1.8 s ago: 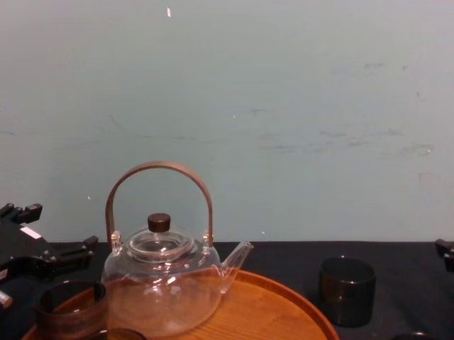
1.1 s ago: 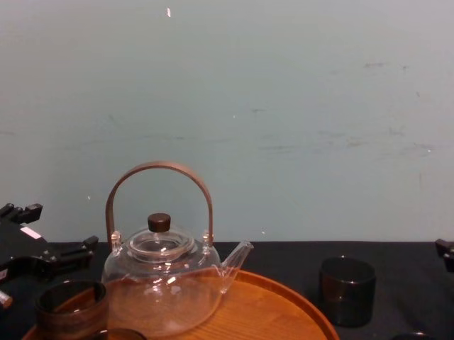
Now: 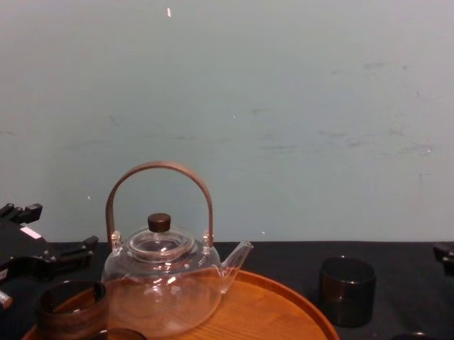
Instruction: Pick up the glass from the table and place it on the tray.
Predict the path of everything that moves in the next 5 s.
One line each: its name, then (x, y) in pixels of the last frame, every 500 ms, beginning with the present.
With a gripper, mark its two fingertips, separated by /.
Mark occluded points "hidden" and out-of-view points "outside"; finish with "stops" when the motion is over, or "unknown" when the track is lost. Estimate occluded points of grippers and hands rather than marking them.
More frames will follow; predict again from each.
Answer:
right gripper: (436, 251)/(453, 242) (448, 270)/(453, 259) outside outside outside outside outside outside outside outside (394, 339)/(425, 333)

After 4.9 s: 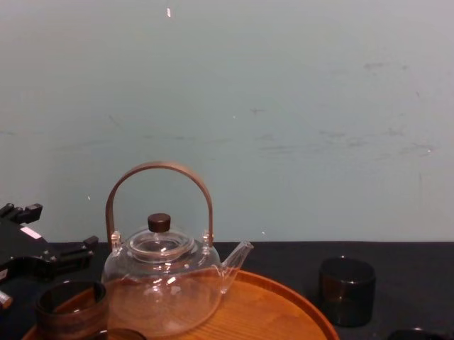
dark tinted glass: (416, 337) (401, 326) (385, 315) (319, 302) (256, 319) (244, 330) (243, 337) (241, 338) stops
right gripper: (397, 339)/(428, 339) (382, 333)/(412, 312) (367, 325)/(396, 284) (299, 313)/(328, 267) (250, 334)/(265, 290) (242, 339)/(253, 313) (243, 339)/(253, 334) (242, 339)/(255, 334) (241, 339)/(255, 333) (270, 337)/(286, 320) (318, 331)/(338, 299)

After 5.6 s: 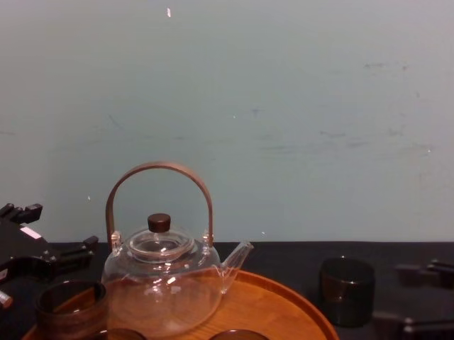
right gripper: (375, 324)/(399, 274) (401, 303)/(436, 271) (388, 298)/(427, 273) (368, 295)/(409, 273) (348, 298)/(389, 276) (336, 293)/(375, 271) (331, 291)/(367, 269) (326, 289)/(360, 267) (321, 291)/(353, 268) (322, 290)/(353, 268) (323, 289)/(349, 270)

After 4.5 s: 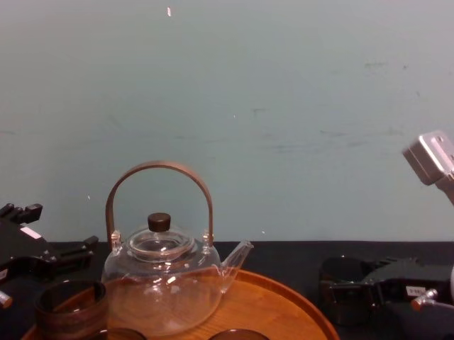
dark tinted glass: (347, 291) (346, 291) (346, 264) (347, 232) (302, 241) (282, 264) (272, 289) (273, 307) (273, 313) (270, 317) (270, 317)
right gripper: (322, 290)/(353, 268) (323, 289)/(349, 270) (325, 262)/(356, 241) (329, 231)/(364, 207) (283, 243)/(317, 211) (263, 267)/(297, 234) (253, 291)/(286, 259) (253, 312)/(286, 277) (253, 319)/(287, 284) (251, 321)/(289, 282) (254, 321)/(291, 283)

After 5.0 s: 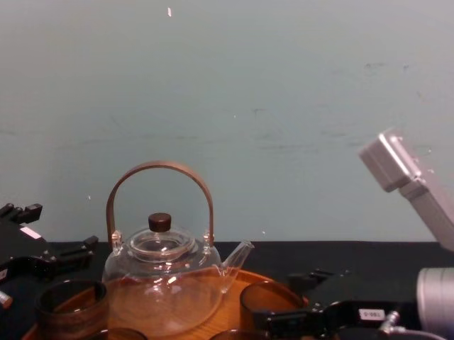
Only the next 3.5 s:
right gripper: (254, 321)/(291, 283) (300, 319)/(332, 279) (354, 275)/(389, 239) (407, 236)/(443, 219) (419, 239)/(453, 225) (421, 253)/(453, 237) stops

